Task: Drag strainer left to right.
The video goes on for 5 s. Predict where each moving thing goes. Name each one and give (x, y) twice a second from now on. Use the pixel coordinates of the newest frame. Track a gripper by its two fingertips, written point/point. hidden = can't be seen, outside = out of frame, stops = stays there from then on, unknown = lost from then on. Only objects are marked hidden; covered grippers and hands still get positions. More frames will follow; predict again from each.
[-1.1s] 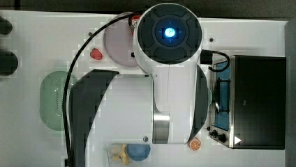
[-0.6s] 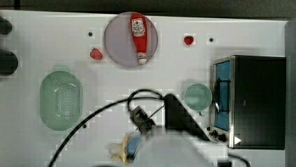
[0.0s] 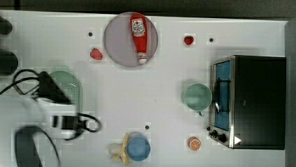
green oval strainer: (61, 100) (61, 100) (61, 100) (61, 100) (65, 100) (71, 100) (82, 99) (100, 100) (121, 99) (138, 97) (148, 98)
gripper: (79, 122)/(60, 99) (49, 128)/(42, 104) (57, 116)/(56, 95) (74, 110)/(75, 91) (82, 109)/(82, 91) (88, 111)/(89, 92) (97, 108)/(98, 89) (115, 110)/(116, 91) (132, 106)/(134, 87) (149, 106)/(150, 87) (160, 104)/(160, 85)

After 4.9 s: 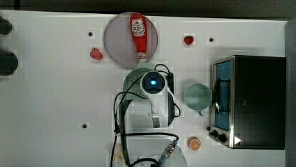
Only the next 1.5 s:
green oval strainer: (144, 97) (160, 101) (162, 102) (162, 101)
gripper: (156, 103)/(157, 85) (171, 109)/(171, 91) (173, 108)/(173, 89) (177, 108)/(169, 87)

